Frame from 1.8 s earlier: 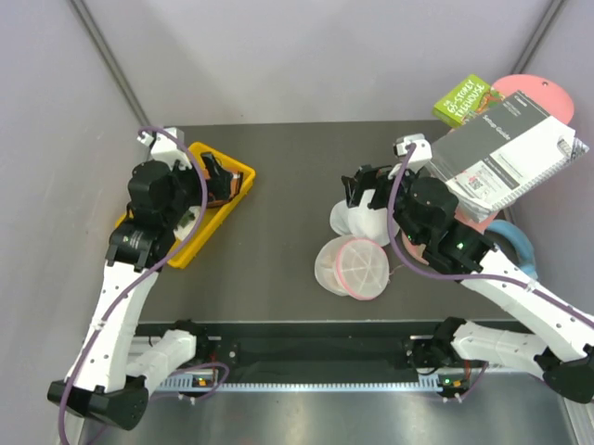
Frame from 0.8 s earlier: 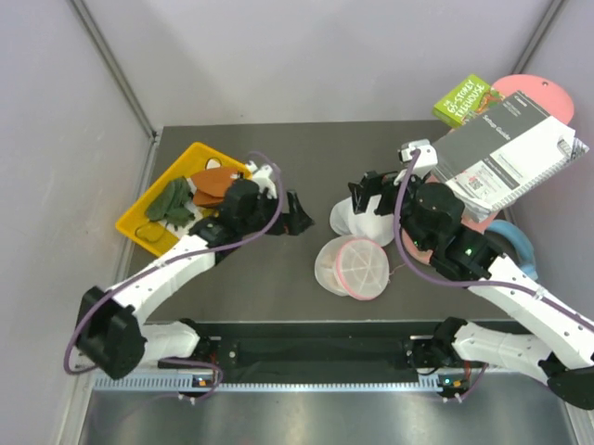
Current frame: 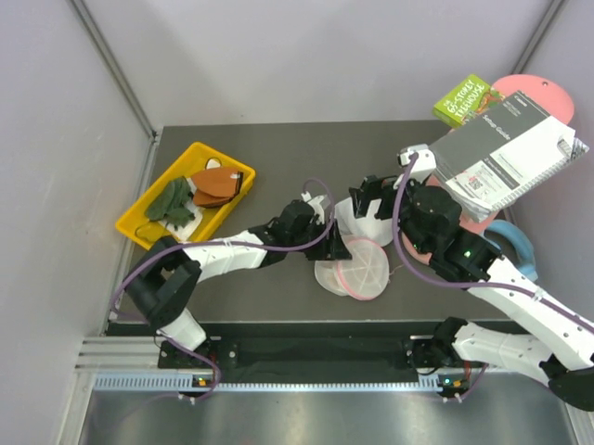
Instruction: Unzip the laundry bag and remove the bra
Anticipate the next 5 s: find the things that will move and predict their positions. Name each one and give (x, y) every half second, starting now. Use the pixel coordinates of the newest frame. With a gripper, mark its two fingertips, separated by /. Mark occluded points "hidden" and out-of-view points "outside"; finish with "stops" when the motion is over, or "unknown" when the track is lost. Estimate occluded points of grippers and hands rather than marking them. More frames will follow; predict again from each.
white mesh laundry bag with pink zipper: (352, 267) (326, 253) (298, 247) (288, 251) (290, 254) (291, 254) (274, 246) (273, 241) (280, 250) (281, 257) (281, 257)
robot's left gripper: (337, 257)/(351, 256) (337, 251)/(337, 251) (288, 232)/(288, 232) (285, 239)/(291, 237) (250, 237)/(272, 231) (273, 271)/(290, 263) (277, 258)/(277, 258) (277, 239)/(277, 239) (280, 251)/(287, 251) (241, 236)/(268, 231) (258, 279)/(279, 271)
robot's right gripper: (351, 187)/(388, 179) (352, 188)/(389, 180) (324, 211)/(355, 194) (320, 224)/(349, 205) (320, 223)/(349, 204) (322, 220)/(352, 204) (327, 220)/(358, 204) (324, 226)/(354, 209) (324, 227)/(354, 211) (326, 235)/(355, 218) (319, 237)/(347, 221)

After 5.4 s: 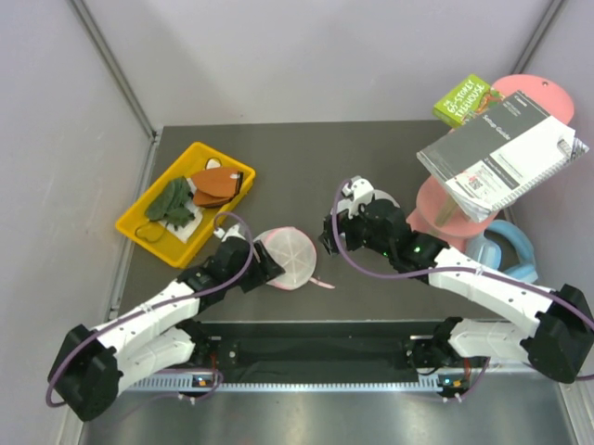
white mesh laundry bag with pink zipper: (281, 257) (281, 252) (276, 242) (277, 245) (278, 247) (278, 247) (277, 248) (280, 243) (280, 245) (269, 265) (266, 265)
robot's left gripper: (266, 279)/(283, 270) (280, 262)/(280, 262) (279, 242)/(279, 242) (282, 240)/(282, 240) (284, 240)/(284, 240) (284, 240)/(284, 240) (276, 237)/(276, 237) (285, 219)/(285, 219) (267, 220)/(284, 208) (251, 234)/(268, 223) (261, 246)/(277, 244)
robot's right gripper: (319, 237)/(346, 220) (316, 241)/(343, 223) (305, 271)/(320, 256) (305, 267)/(314, 257) (308, 261)/(315, 254) (313, 255)/(313, 255) (318, 255)/(319, 255) (324, 252)/(324, 252) (306, 259)/(307, 259) (296, 255)/(297, 255) (293, 255)/(293, 254)

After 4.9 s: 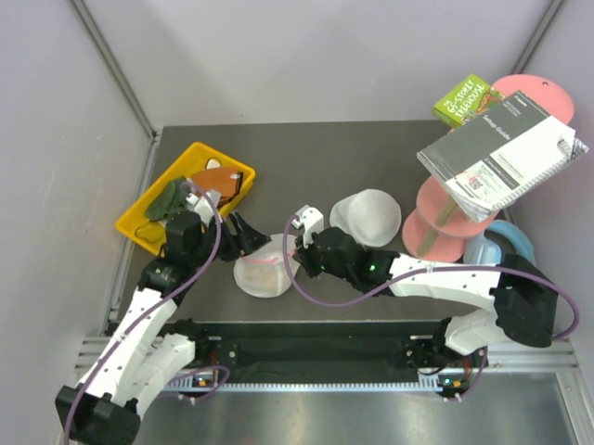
white mesh laundry bag with pink zipper: (266, 265) (267, 266) (267, 266) (267, 261) (272, 254) (286, 245) (295, 251) (294, 252) (292, 252) (294, 251) (297, 250)
robot's left gripper: (253, 243)/(269, 238) (275, 251)/(293, 255) (285, 255)/(286, 255) (288, 256)/(288, 256) (290, 258)/(290, 258) (285, 243)/(285, 243) (275, 239)/(297, 252) (292, 243)/(306, 253) (298, 252)/(302, 255) (300, 254)/(300, 254) (293, 254)/(293, 254)
robot's right gripper: (294, 255)/(294, 255) (293, 255)/(293, 255) (293, 255)/(293, 255) (300, 252)/(300, 252) (309, 243)/(309, 242) (317, 240)/(317, 240) (310, 250)/(310, 249) (309, 250)/(309, 249) (308, 249)/(309, 248) (312, 247)/(312, 247) (324, 238)/(324, 238)

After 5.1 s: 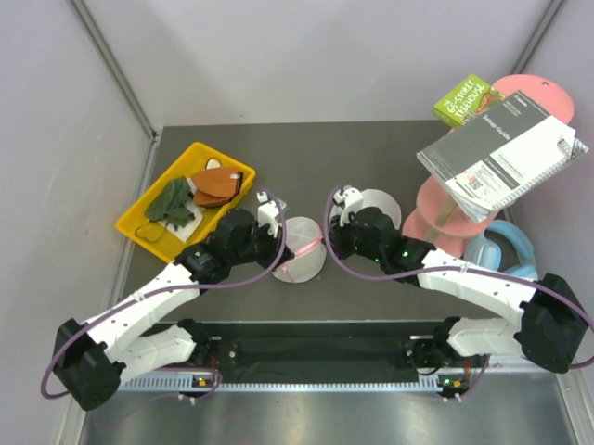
robot's left gripper: (293, 255)/(293, 255) (288, 243)/(303, 254) (293, 245)/(305, 253) (293, 251)/(302, 257) (298, 257)/(298, 257) (296, 257)/(296, 257) (286, 254)/(297, 261) (290, 246)/(305, 256) (292, 250)/(302, 257) (297, 258)/(297, 258) (297, 257)/(297, 257)
robot's right gripper: (323, 238)/(324, 238) (316, 247)/(316, 247) (305, 250)/(306, 250) (306, 249)/(306, 249) (306, 249)/(307, 249) (317, 237)/(318, 237) (318, 238)/(318, 238) (306, 252)/(307, 252) (303, 251)/(303, 251) (303, 251)/(304, 251) (308, 246)/(308, 246)

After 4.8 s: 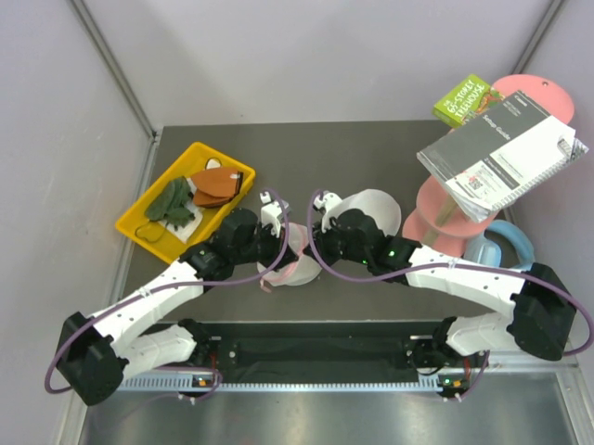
robot's left gripper: (297, 257)/(297, 257) (297, 257)/(297, 257) (287, 252)/(302, 263) (290, 249)/(304, 257) (298, 254)/(298, 254) (297, 255)/(297, 255) (291, 257)/(292, 257) (287, 243)/(305, 254) (293, 250)/(300, 254) (297, 253)/(297, 253) (296, 255)/(296, 255)
robot's right gripper: (304, 250)/(304, 250) (317, 235)/(318, 235) (312, 242)/(312, 241) (303, 251)/(303, 251) (304, 251)/(304, 250) (309, 245)/(309, 245) (316, 238)/(316, 238) (308, 247)/(308, 247) (305, 250)/(305, 250) (305, 250)/(305, 250) (309, 246)/(310, 245)

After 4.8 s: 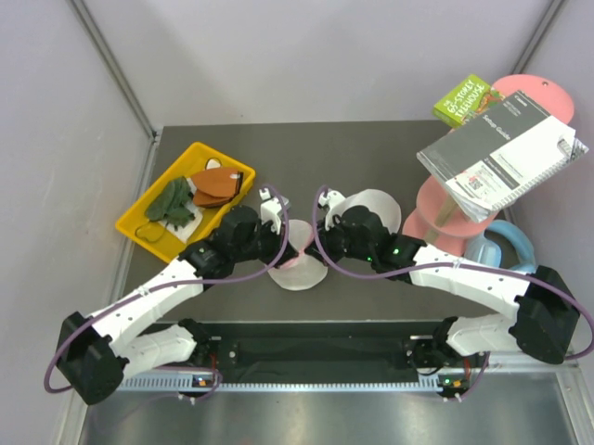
robot's left gripper: (297, 253)/(297, 253) (294, 255)/(294, 255) (286, 248)/(302, 257) (289, 246)/(303, 254) (291, 256)/(294, 258) (292, 257)/(292, 257) (291, 256)/(291, 256) (282, 251)/(298, 260) (285, 247)/(302, 257) (293, 253)/(293, 253) (291, 255)/(291, 255)
robot's right gripper: (306, 249)/(306, 249) (318, 235)/(319, 235) (314, 240)/(314, 240) (303, 253)/(303, 252) (303, 252)/(303, 252) (303, 252)/(304, 252) (317, 237)/(317, 237) (315, 240)/(315, 240) (301, 249)/(302, 249) (300, 249)/(300, 249) (305, 244)/(305, 244)

